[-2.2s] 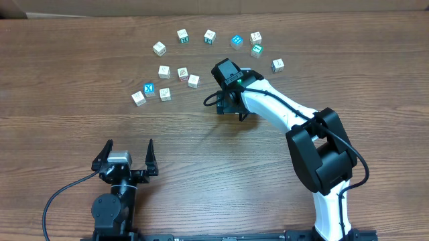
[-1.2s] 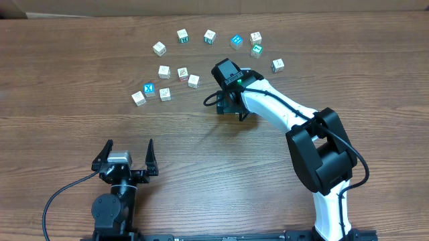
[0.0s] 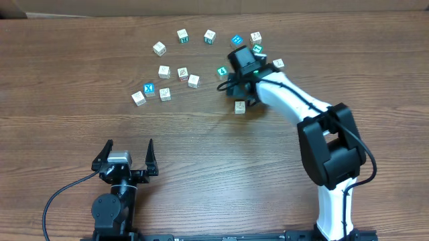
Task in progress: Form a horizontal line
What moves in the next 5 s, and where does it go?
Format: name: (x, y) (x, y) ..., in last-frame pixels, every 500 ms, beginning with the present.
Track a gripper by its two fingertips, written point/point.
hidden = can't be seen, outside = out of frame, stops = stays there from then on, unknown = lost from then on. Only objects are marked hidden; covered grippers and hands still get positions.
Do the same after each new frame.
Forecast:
green-topped letter block: (257, 51) (257, 51) (257, 51) (257, 51) (257, 51) hidden hidden hidden hidden (264, 67) (266, 78)
robot's right gripper: (239, 86)/(268, 91) (262, 62)/(277, 65) (255, 3)/(280, 10) (246, 37)/(268, 42) (251, 44)/(269, 49) (252, 45)/(269, 50) (257, 51)/(267, 53) (256, 49)/(266, 51) (260, 50)/(264, 51) (265, 49)/(271, 49) (266, 78)/(271, 79)

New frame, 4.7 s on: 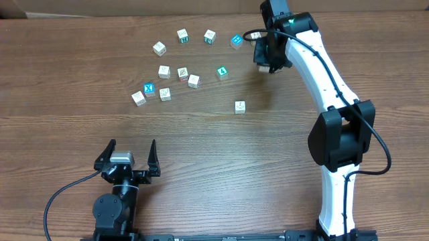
green-topped letter block: (264, 67) (267, 85) (264, 89) (261, 94) (260, 96) (259, 98) (259, 100) (258, 101) (258, 102) (258, 104) (256, 106)
robot's right gripper: (264, 64)/(269, 65) (267, 81)/(272, 82) (264, 83)/(269, 84) (261, 88)/(266, 89) (258, 95)/(263, 96) (258, 94)/(263, 95) (257, 97)/(265, 97) (255, 98)/(267, 99) (257, 98)/(264, 98) (255, 100)/(262, 100) (254, 102)/(261, 103)

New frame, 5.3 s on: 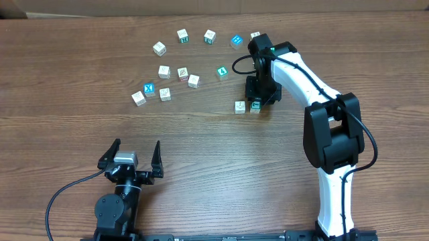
robot's right gripper: (251, 102)/(261, 103) (248, 93)/(260, 94) (265, 91)/(271, 93) (266, 100)/(266, 100) (260, 104)/(261, 104) (260, 105)/(261, 106) (260, 106)/(261, 107) (261, 107)/(261, 107) (261, 110)/(261, 110) (265, 120)/(265, 120) (259, 125)/(259, 125)

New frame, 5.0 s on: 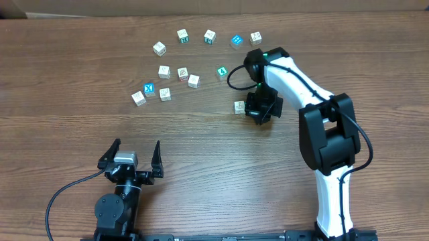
robot's right gripper: (259, 125)/(259, 125) (253, 123)/(253, 123) (251, 119)/(251, 119) (253, 122)/(253, 122) (262, 105)/(263, 106) (255, 90)/(256, 90) (252, 93)/(252, 93) (251, 94)/(251, 94) (250, 98)/(250, 98) stops

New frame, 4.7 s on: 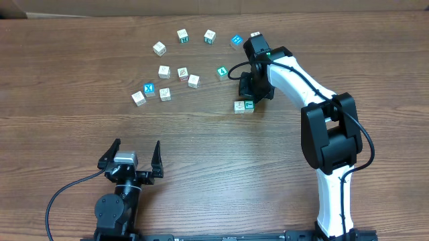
robot's right gripper: (249, 97)/(249, 97) (247, 98)/(247, 98) (245, 96)/(245, 96) (256, 90)/(256, 90) (270, 95)/(272, 96) (265, 85)/(270, 87) (246, 67)/(261, 72) (192, 59)/(217, 60) (188, 73)/(211, 72) (195, 81)/(212, 80) (197, 80)/(209, 79)

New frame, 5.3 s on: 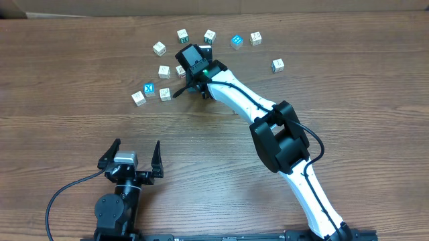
white letter block: (193, 86) (193, 85) hidden hidden (259, 84) (273, 102) (272, 103) stops
robot's right gripper: (196, 80)/(210, 79) (198, 79)/(208, 78) (202, 78)/(208, 78) (218, 71)/(225, 70) (266, 79)/(272, 79) (273, 97)/(279, 98) (271, 97)/(277, 98) stops

